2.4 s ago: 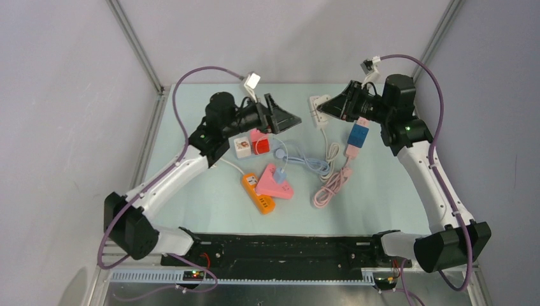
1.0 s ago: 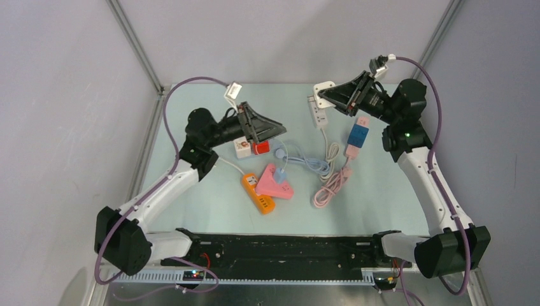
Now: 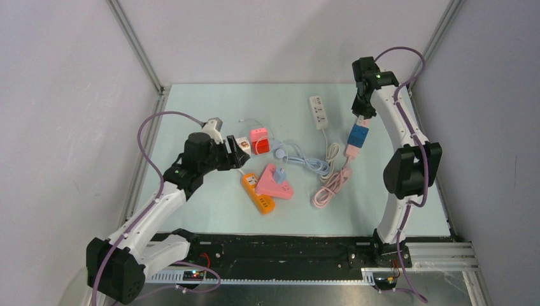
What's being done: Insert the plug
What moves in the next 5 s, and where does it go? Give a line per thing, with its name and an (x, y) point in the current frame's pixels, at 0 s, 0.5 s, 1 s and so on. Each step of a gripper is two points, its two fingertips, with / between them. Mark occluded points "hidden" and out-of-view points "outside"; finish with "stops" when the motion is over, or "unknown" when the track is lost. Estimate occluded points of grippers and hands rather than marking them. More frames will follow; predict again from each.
white plug adapter: (361, 118) (361, 121) (360, 124) (360, 125) (359, 127) (359, 127) (359, 128) (359, 128) (359, 128) (353, 133) (344, 141)
robot's right gripper: (362, 116)/(365, 117) (360, 120)/(363, 120) (362, 121)/(365, 122) (362, 123)/(365, 124) (362, 123)/(365, 124) (361, 124)/(364, 125) (361, 125)/(364, 125) (362, 125)/(365, 126) (361, 125)/(364, 126) (360, 126)/(363, 126) (342, 136)/(345, 137)

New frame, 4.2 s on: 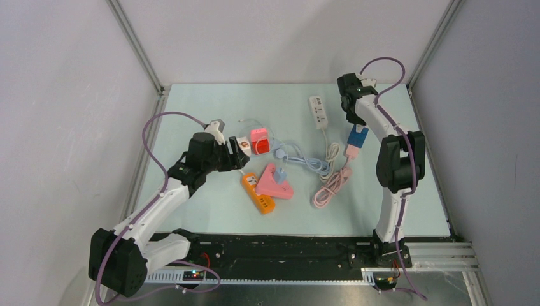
white plug adapter: (359, 128) (350, 136) (344, 140) (354, 127) (352, 122) (344, 124) (335, 125) (333, 124) (334, 121) (335, 124) (338, 131)
robot's left gripper: (233, 160)/(248, 158) (232, 159)/(248, 158) (232, 159)/(247, 158) (229, 159)/(249, 157) (237, 149)/(256, 149) (272, 143)/(285, 146) (308, 111)/(313, 118) (327, 116)/(321, 123) (328, 121)/(323, 125) (327, 125)/(327, 125) (327, 137)/(327, 137)
robot's right gripper: (360, 126)/(363, 126) (359, 125)/(362, 126) (346, 138)/(348, 139) (349, 134)/(352, 135) (355, 127)/(358, 129) (334, 133)/(336, 135) (327, 126)/(328, 127) (328, 120)/(328, 121) (327, 118)/(327, 119) (330, 119)/(330, 121) (332, 131)/(333, 133)

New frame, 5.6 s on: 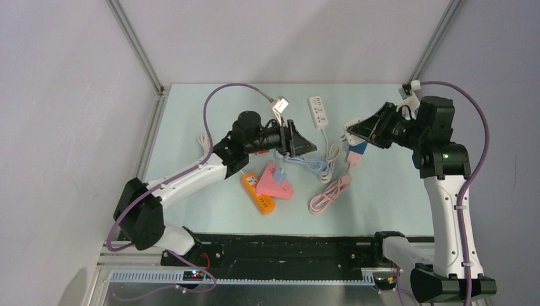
white plug adapter: (354, 133) (388, 146) (390, 150) (371, 154) (355, 156) (349, 154) (345, 152) stops
pink power strip with blue cube socket: (358, 145) (358, 145) (357, 146) (347, 157) (340, 163) stops
bundled pink cord: (329, 194) (329, 194) (328, 195) (309, 205) (300, 210) stops
robot's left gripper: (309, 144)/(317, 148) (331, 176)/(342, 185) (322, 194)/(327, 200) (305, 208)/(305, 208) (284, 204)/(295, 220) (311, 163)/(319, 169) (320, 156)/(325, 157) (322, 157)/(326, 157) (324, 157)/(330, 157) stops
robot's right gripper: (350, 129)/(352, 130) (391, 140)/(393, 143) (391, 145)/(393, 147) (375, 149)/(378, 151) (353, 153)/(356, 155) (347, 153)/(350, 155) stops

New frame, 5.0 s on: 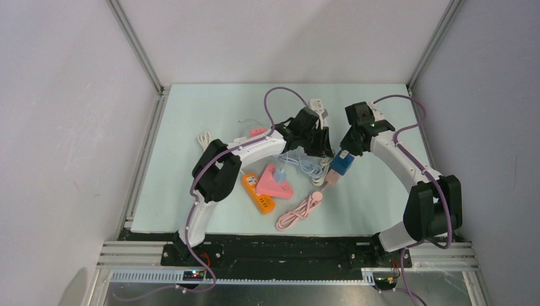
robot's left gripper: (326, 156)/(333, 156) (324, 155)/(332, 156) (333, 152)/(341, 162) (337, 154)/(341, 161) (336, 157)/(336, 157) (331, 155)/(331, 155) (322, 145)/(329, 162) (327, 148)/(334, 165) (328, 153)/(334, 164) stops
robot's right gripper: (346, 148)/(348, 150) (347, 149)/(350, 151) (345, 150)/(347, 153) (341, 150)/(342, 154) (342, 149)/(343, 153) (340, 150)/(341, 153) (338, 156)/(340, 160) (338, 155)/(339, 158) (337, 154)/(338, 157) stops

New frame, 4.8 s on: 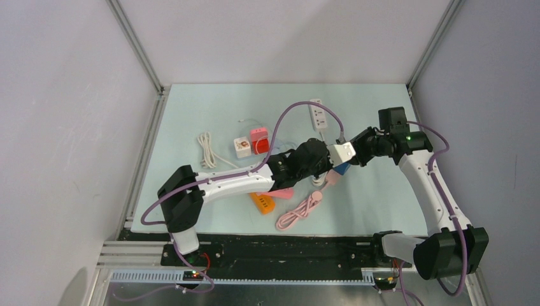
robot's left gripper: (328, 157)/(328, 157) (322, 146)/(331, 160) (300, 137)/(320, 150) (321, 139)/(334, 143) (329, 156)/(335, 157) (331, 157)/(336, 158) stops
robot's right gripper: (334, 152)/(336, 157) (337, 150)/(339, 154) (348, 152)/(351, 155) (348, 147)/(351, 149) (346, 149)/(349, 151) (344, 154)/(347, 156) stops

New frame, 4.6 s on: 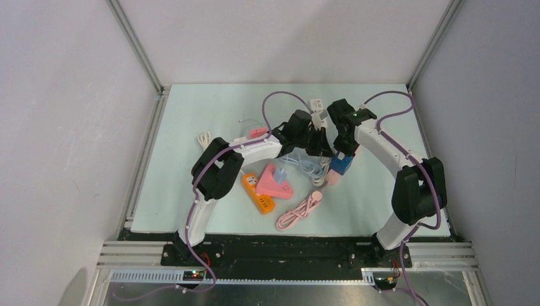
white plug adapter: (341, 155) (340, 155) (340, 156) (341, 158) (345, 161) (348, 163) (349, 166) (351, 166) (352, 166) (349, 163) (355, 167)
pink power strip with blue cube socket: (340, 164) (340, 164) (340, 164) (340, 166) (343, 169) (344, 171) (344, 171) (344, 171) (344, 171) (344, 171) (348, 172)
robot's left gripper: (334, 156)/(335, 156) (335, 156)/(335, 156) (335, 156)/(335, 156) (336, 157)/(337, 157) (340, 159)/(340, 159) (340, 161)/(341, 162) (340, 164)/(342, 164) stops
robot's right gripper: (343, 153)/(346, 155) (341, 154)/(344, 156) (341, 154)/(344, 156) (342, 154)/(344, 156) (345, 158)/(348, 160) (346, 160)/(349, 162) (346, 161)/(348, 163) (346, 163)/(349, 165) (346, 164)/(348, 167) (345, 164)/(347, 166) (351, 165)/(353, 167)

